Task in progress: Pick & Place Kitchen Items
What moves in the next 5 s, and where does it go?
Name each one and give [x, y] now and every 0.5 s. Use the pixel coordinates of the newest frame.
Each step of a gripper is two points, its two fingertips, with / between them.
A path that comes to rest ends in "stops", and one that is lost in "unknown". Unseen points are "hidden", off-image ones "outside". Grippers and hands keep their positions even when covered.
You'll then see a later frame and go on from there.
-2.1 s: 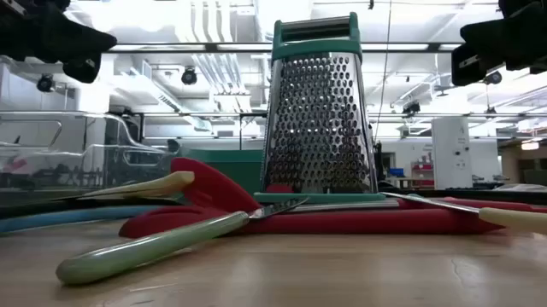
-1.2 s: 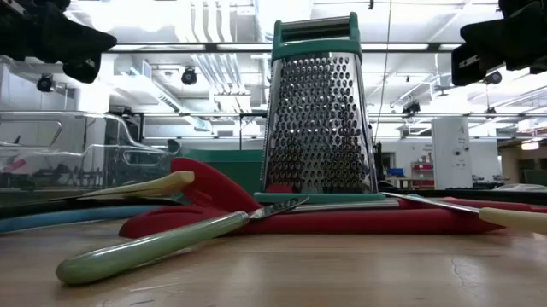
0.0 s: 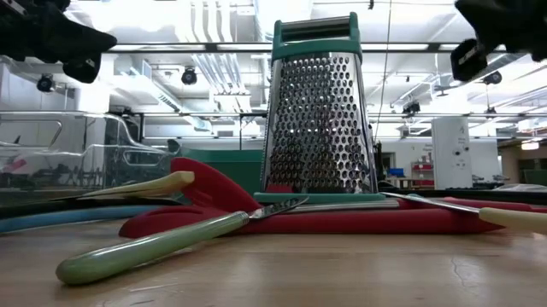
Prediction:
cream-handled knife: [483, 212] [483, 212] [483, 212] [483, 212] [483, 212] [483, 212] [481, 213] [473, 216] [464, 188] [456, 98] [453, 28]
robot's right gripper: outside outside outside [493, 16]/[499, 39] outside [543, 222]/[544, 213] [524, 236]/[524, 226] [524, 243]/[522, 240] [517, 213]/[516, 212] [498, 90]/[498, 96] outside

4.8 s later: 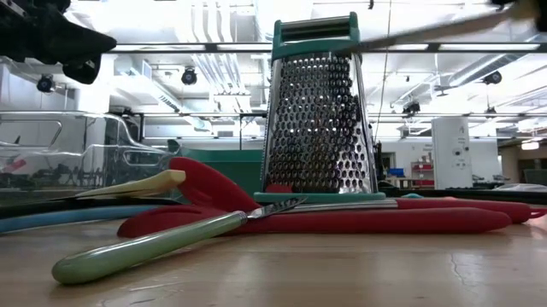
robot's right gripper: outside outside outside outside outside outside outside outside outside/[445, 30] [324, 38]/[306, 68] [222, 99]/[219, 107]

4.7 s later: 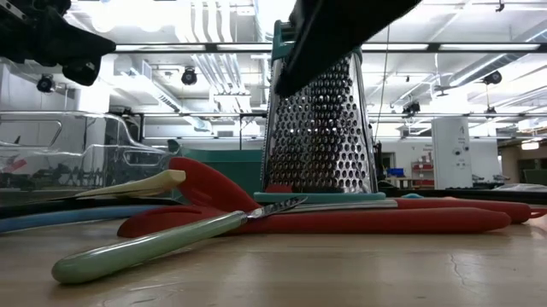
green-handled knife: [172, 240] [175, 240] [179, 240] [192, 237] [221, 229] [254, 197] [296, 125] [329, 68] hidden hidden hidden
robot's right gripper: [296, 79]/[280, 96] [198, 133]/[195, 131] [186, 217]/[180, 196] [220, 256]/[209, 236] [223, 256]/[220, 249] [216, 213]/[215, 211] [232, 161]/[232, 161] [302, 52]/[303, 56] outside outside outside

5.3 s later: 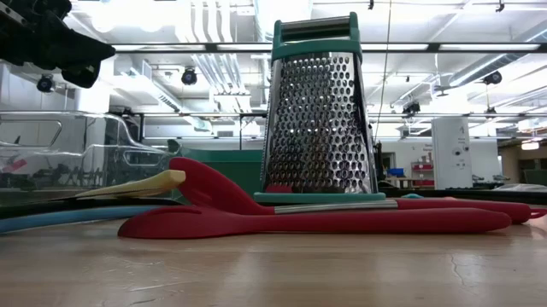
robot's right gripper: outside outside outside outside outside outside [428, 28]/[428, 28] [438, 50]/[438, 51] [448, 34]/[447, 34] [466, 24]/[465, 24] [462, 44]/[461, 44]

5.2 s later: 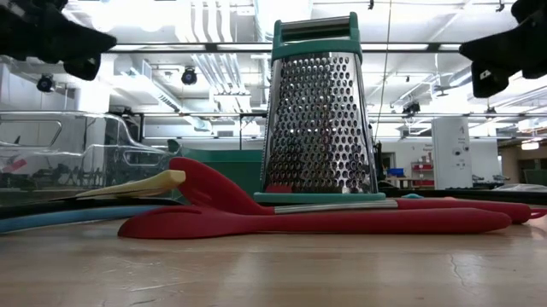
robot's left gripper: [118, 49]/[117, 48] outside outside [144, 2]/outside [135, 107]/[92, 88] [139, 167]/[96, 164] [146, 184]/[108, 187] [137, 186]/[121, 188] [136, 166]/[133, 166] [153, 163]/[134, 161] [171, 202]/[141, 206]

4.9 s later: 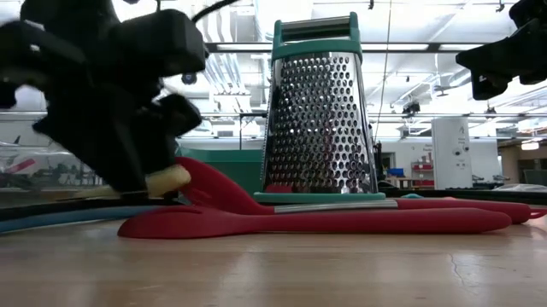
knife with flared tan handle: [132, 187] [127, 188] [128, 126] [129, 65] [130, 4] [175, 2] hidden [217, 2] [220, 6] [225, 6] hidden
robot's left gripper: [170, 197]/[140, 201] [169, 185]/[153, 187] [178, 137]/[165, 134] outside outside outside outside outside outside outside outside
robot's right gripper: [456, 61]/[456, 61] [456, 61]/[456, 61] [456, 52]/[456, 53] [450, 25]/[450, 25] outside outside outside outside outside outside outside

